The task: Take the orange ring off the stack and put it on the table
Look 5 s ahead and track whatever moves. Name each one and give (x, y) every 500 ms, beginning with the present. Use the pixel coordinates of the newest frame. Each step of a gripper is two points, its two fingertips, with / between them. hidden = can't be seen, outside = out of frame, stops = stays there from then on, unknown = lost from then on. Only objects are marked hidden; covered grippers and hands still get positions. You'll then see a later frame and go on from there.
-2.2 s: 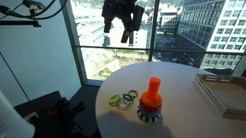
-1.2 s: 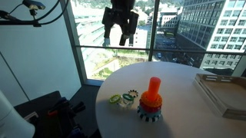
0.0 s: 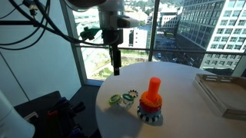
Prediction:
gripper: (116, 75)/(113, 66) (120, 78)/(119, 69) (134, 85)/(132, 75) (144, 87)/(141, 76) (143, 87)/(140, 77) (137, 92)/(136, 80) (136, 97)/(137, 84) (137, 100)/(140, 87) (138, 102)/(140, 89) (141, 102)/(142, 90) (144, 104)/(145, 91)

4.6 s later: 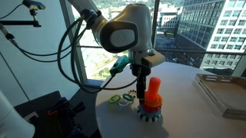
orange ring: (151, 99) (152, 100) (152, 100) (152, 100) (153, 101) (154, 100) (155, 96) (157, 89) (158, 82) (162, 80) (169, 83)
ring stacking toy with orange post: (151, 103) (151, 103) (151, 103) (152, 103) (152, 104) (152, 104) (153, 103) (154, 103) (154, 103) stops
gripper: (142, 102)/(143, 90) (144, 104)/(145, 92) (145, 106)/(146, 93) (145, 107)/(146, 94) (146, 106)/(147, 94) (146, 106)/(147, 95) (147, 103)/(148, 92) (149, 98)/(150, 87) (149, 90)/(150, 79) (149, 80)/(150, 70) (145, 72)/(145, 64)

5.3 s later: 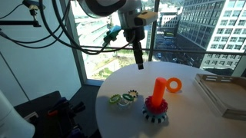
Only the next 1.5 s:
orange ring: (174, 85) (162, 75) (174, 83) (176, 83)
gripper: (141, 69)/(140, 63) (135, 74)/(133, 65) (125, 79)/(123, 69) (119, 74)/(115, 66)

